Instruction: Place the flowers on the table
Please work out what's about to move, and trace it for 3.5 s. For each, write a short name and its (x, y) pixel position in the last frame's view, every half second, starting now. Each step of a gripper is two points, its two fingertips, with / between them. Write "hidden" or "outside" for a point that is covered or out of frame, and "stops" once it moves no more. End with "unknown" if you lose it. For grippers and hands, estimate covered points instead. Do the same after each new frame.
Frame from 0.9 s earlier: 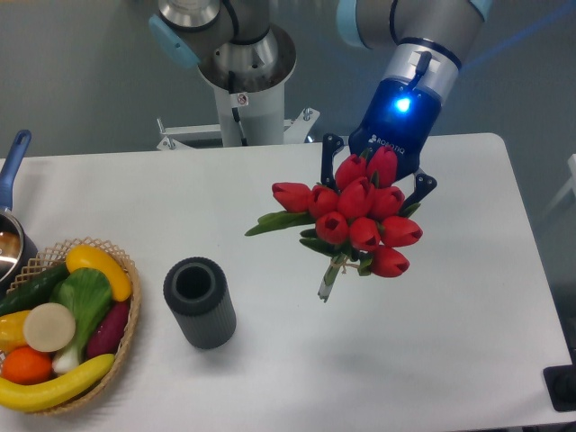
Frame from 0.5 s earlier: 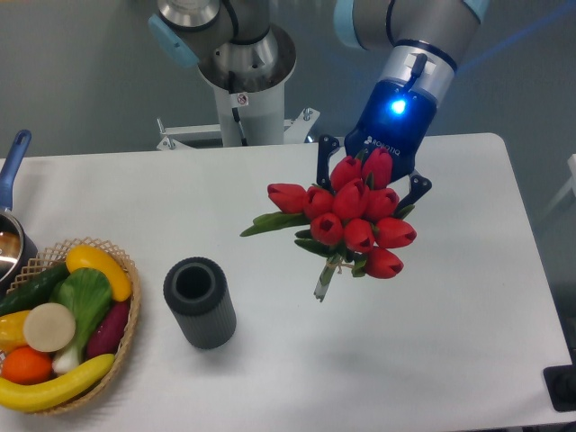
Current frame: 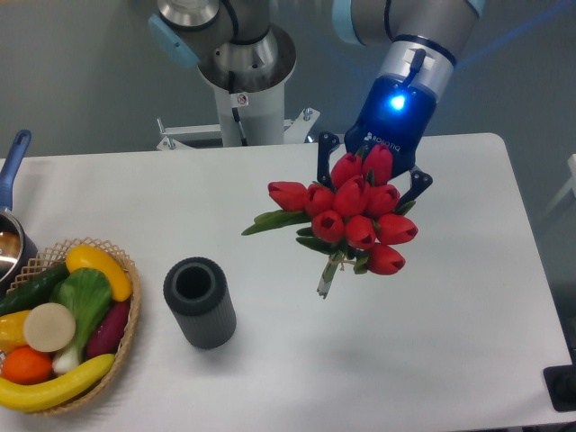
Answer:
red tulip bouquet: (348, 217) (352, 229) (337, 267) (333, 289) (338, 302) (336, 319) (335, 324) (335, 324)
gripper: (357, 241)/(325, 226) (371, 246)/(339, 236) (359, 271)/(329, 262) (362, 278)/(336, 270) (365, 289)/(345, 278) (351, 309)/(332, 296) (364, 320)/(325, 294) (395, 310)/(347, 289)

